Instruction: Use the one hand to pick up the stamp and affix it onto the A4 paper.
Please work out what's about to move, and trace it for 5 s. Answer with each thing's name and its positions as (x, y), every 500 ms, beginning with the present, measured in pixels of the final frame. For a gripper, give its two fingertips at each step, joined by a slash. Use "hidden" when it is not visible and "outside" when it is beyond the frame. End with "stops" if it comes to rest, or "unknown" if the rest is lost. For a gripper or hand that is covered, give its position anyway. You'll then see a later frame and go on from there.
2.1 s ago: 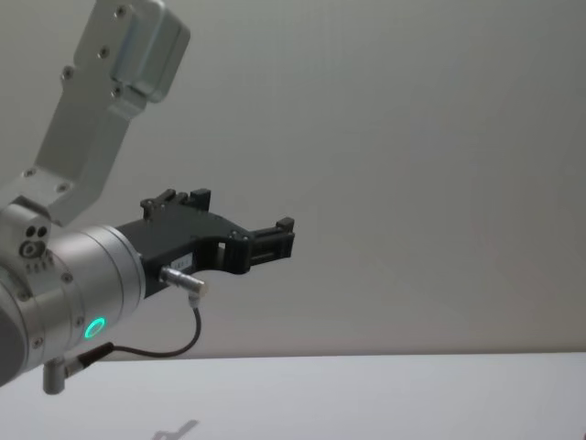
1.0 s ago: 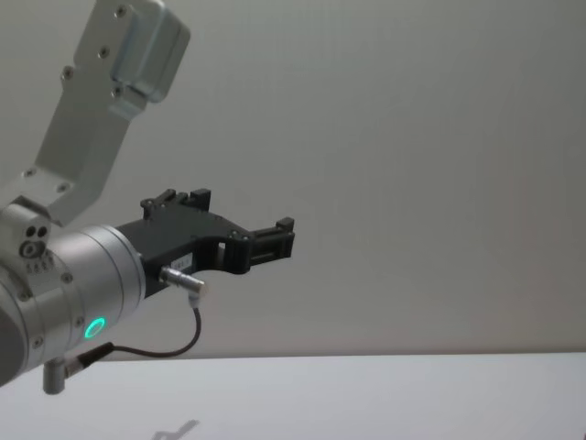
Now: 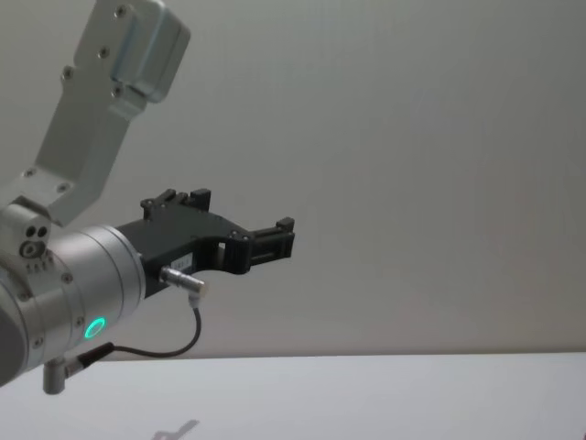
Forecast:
wooden stamp: (584, 438) (584, 438) (584, 438) (582, 436) (568, 410) (509, 418) hidden hidden hidden hidden hidden
right gripper: outside outside outside outside (551, 421)/(574, 410) (488, 427)/(512, 416) outside outside outside outside outside

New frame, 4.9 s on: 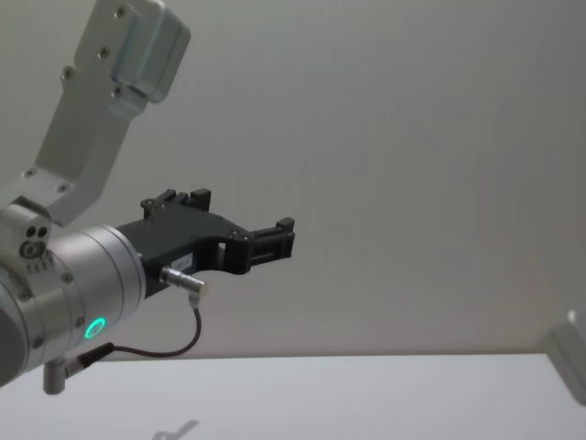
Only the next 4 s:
right gripper: outside outside outside (494, 406)/(518, 395) outside outside outside outside (570, 428)/(584, 401)

